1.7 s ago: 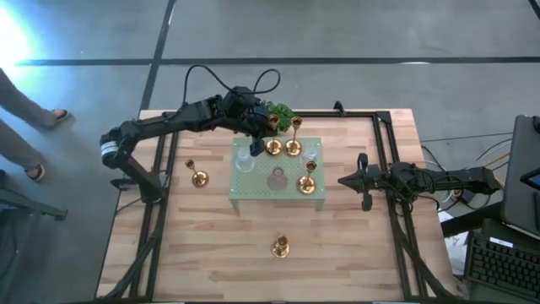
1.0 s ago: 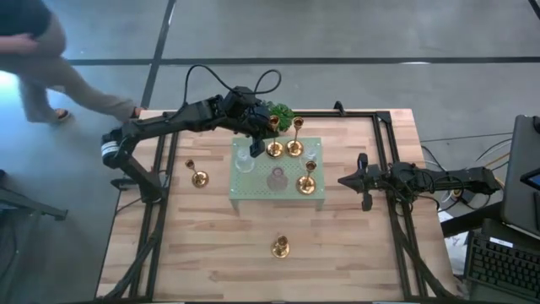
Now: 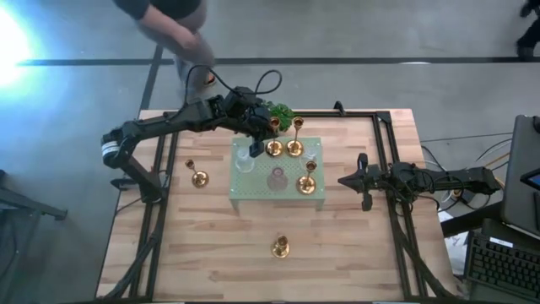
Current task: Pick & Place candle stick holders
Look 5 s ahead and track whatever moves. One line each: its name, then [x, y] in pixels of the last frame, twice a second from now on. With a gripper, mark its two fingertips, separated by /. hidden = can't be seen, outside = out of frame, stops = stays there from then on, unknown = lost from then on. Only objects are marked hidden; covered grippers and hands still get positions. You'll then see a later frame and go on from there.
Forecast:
tall gold candlestick holder: [281, 247] [281, 247] [281, 247] [281, 247] [281, 247] [281, 247] [281, 247] [280, 246] [278, 246] [275, 245] [270, 233]
robot's left gripper: [278, 129]/[279, 133] [278, 126]/[278, 134] [257, 122]/[258, 134] [221, 129]/[222, 142] [227, 198]/[222, 214] [244, 247]/[238, 263] [267, 245]/[264, 260] [279, 240]/[277, 254] [285, 246]/[282, 259] [290, 250]/[289, 253] [279, 245]/[278, 246]

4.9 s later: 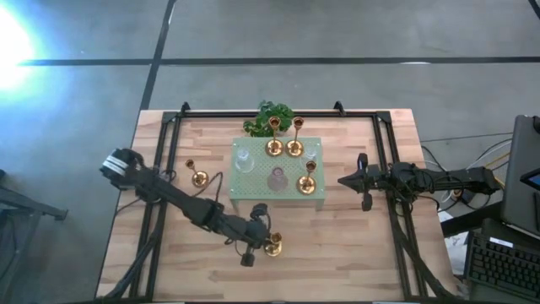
tall gold candlestick holder: [273, 245] [255, 187] [236, 128] [242, 108] [249, 116] [250, 129] [251, 135] [253, 137] stops
robot's left gripper: [284, 248]/[283, 250] [240, 189]/[240, 190] [220, 120]/[220, 121] [237, 91]/[237, 92] [254, 105]/[255, 107] [250, 117]/[251, 118] [252, 122]/[252, 123] [256, 125]/[256, 126] [257, 125]/[257, 128] [256, 124]/[256, 131] [249, 122]/[250, 134]

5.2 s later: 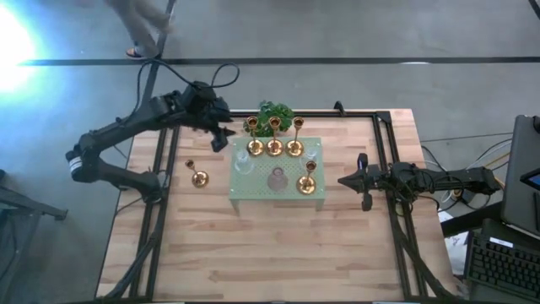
robot's left gripper: [236, 120]/[239, 132] [193, 116]/[200, 123] [194, 148]/[200, 153] [196, 165]/[201, 169] [195, 185]/[201, 187] [189, 185]/[195, 187] [194, 183]/[202, 187] [195, 176]/[207, 179] [201, 173]/[205, 174] [206, 170]/[207, 170] [202, 160]/[203, 161]

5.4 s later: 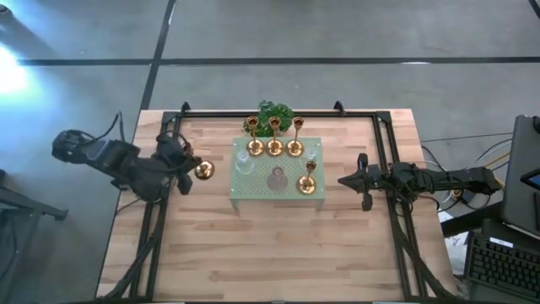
short gold candlestick holder: [199, 165] [216, 174] [227, 176] [239, 177] [250, 182] [252, 179] stops
robot's left gripper: [198, 158]/[199, 159] [213, 169]/[214, 170] [230, 180]/[230, 182] [242, 177]/[242, 178] [253, 179]/[253, 181] [257, 176]/[257, 177] [259, 175]/[258, 177] [259, 176]/[258, 178] [257, 174]/[256, 180] [246, 170]/[244, 180] [222, 162]/[220, 174]

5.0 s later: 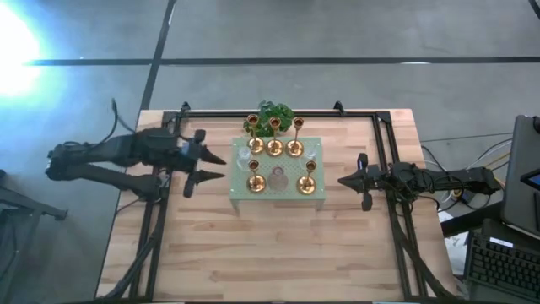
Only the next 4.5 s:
robot's left gripper: [222, 162]/[220, 174] [222, 169]/[220, 180] [215, 178]/[212, 190] [208, 183]/[205, 195] [210, 175]/[209, 186] [210, 180]/[208, 192] stops

